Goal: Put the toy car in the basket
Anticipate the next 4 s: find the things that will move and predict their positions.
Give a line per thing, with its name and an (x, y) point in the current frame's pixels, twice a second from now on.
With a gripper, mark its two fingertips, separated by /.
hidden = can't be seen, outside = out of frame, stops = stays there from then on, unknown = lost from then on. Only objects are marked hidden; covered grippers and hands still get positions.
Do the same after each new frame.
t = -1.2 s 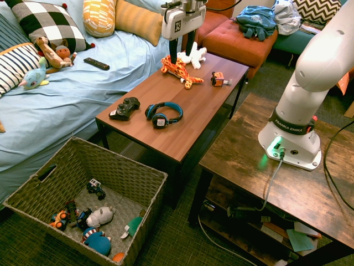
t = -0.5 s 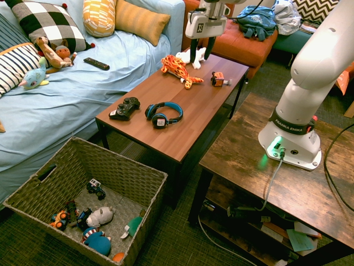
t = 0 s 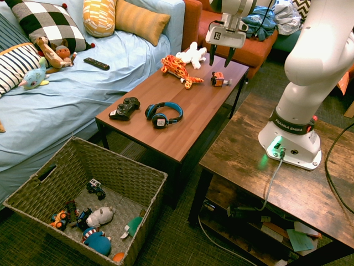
orange toy truck: (220, 79) (220, 79) (218, 79) (217, 80) (220, 70) (206, 66) (178, 99) (150, 156) (123, 213)
robot gripper: (211, 65)/(225, 67) (211, 77)/(225, 78) (208, 80)/(221, 79) (209, 82)/(219, 80) (212, 72)/(222, 70) (198, 70)/(207, 65) (166, 89)/(176, 79) (128, 119)/(141, 104) (90, 148)/(106, 128)

